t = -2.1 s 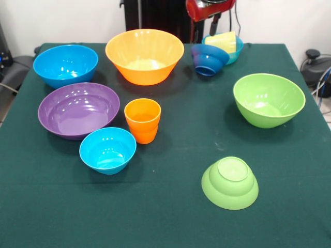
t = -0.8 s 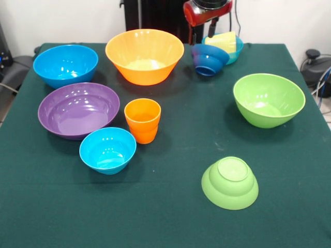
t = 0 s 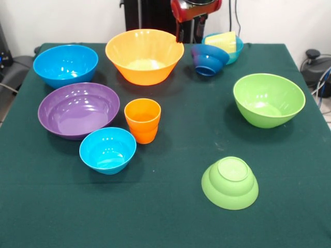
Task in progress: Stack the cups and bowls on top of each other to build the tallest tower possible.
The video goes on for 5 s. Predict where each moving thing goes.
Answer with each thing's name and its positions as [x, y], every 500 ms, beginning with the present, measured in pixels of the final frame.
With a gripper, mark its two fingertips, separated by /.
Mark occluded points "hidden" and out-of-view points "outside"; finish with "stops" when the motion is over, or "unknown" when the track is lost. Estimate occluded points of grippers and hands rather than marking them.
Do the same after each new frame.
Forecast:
gripper: [200, 36]/[185, 41] [195, 44]/[180, 49] [198, 53]/[184, 59] [200, 58]/[186, 64] [199, 59]/[185, 65] [183, 53]/[167, 58] [172, 50]/[156, 55] [168, 47]/[153, 51] [163, 47]/[148, 52] [163, 34]/[149, 38] [165, 21]/[151, 25]

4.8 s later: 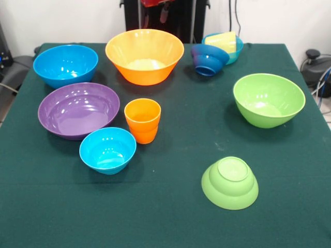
large orange bowl: [145, 56] [145, 56] [145, 56] [146, 56] [147, 55] [154, 53] [158, 48] [157, 47] [157, 48] [153, 51] [147, 54]
small dark blue bowl: [209, 59] [209, 59] [209, 59] [209, 59] [209, 59] [210, 59] [215, 60] [216, 62] [215, 61] [212, 61] [212, 60]
gripper: [163, 22]/[149, 26] [170, 22]/[157, 26] [183, 27]/[170, 32] [187, 34]/[175, 40] [189, 37]/[178, 44] [189, 40]/[178, 47] [190, 43]/[180, 50] [187, 46]/[184, 48] [188, 46]/[184, 48] [185, 46]/[182, 48] [181, 47]/[180, 48]

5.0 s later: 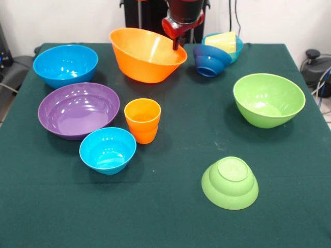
large orange bowl: [147, 54] [143, 56] [142, 56] [143, 59] [144, 60] [149, 61] [154, 61] [164, 62] [170, 64] [176, 69] [178, 72]
small dark blue bowl: [212, 60] [212, 60] [212, 60] [212, 60] [212, 60] [212, 60] [212, 60] [217, 61] [225, 63] [235, 68] [238, 70]
gripper: [181, 47]/[180, 48] [180, 47]/[179, 48] [180, 48]/[180, 48] [181, 46]/[181, 46] [184, 46]/[184, 46] [188, 46]/[188, 46] [193, 46]/[193, 46] [201, 45]/[201, 45] [208, 49]/[208, 49] [216, 58]/[216, 58] [218, 61]/[218, 61]

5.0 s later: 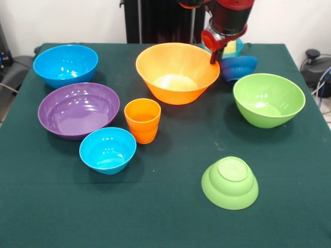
large orange bowl: [178, 72] [180, 75] [185, 81] [185, 83] [190, 83] stops
small dark blue bowl: [238, 70] [242, 75] [243, 75] [240, 72] [243, 74] stops
gripper: [218, 62]/[218, 62] [222, 64]/[222, 64] [228, 71]/[227, 71] [239, 74]/[226, 81] [245, 79]/[232, 87] [244, 78]/[231, 85] [233, 70]/[218, 77] [227, 68]/[211, 74] [229, 76]/[214, 84] [241, 77]/[228, 84] [243, 74]/[230, 82]

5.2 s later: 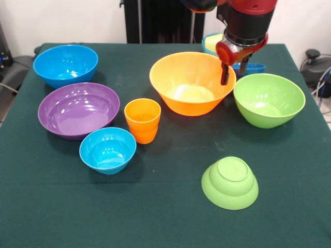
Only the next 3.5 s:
gripper: [242, 74]/[229, 82] [234, 70]/[221, 78] [235, 69]/[222, 77] [242, 77]/[229, 85] [232, 81]/[218, 89] [205, 94]/[190, 105] [189, 106]/[173, 118] [180, 107]/[164, 119]

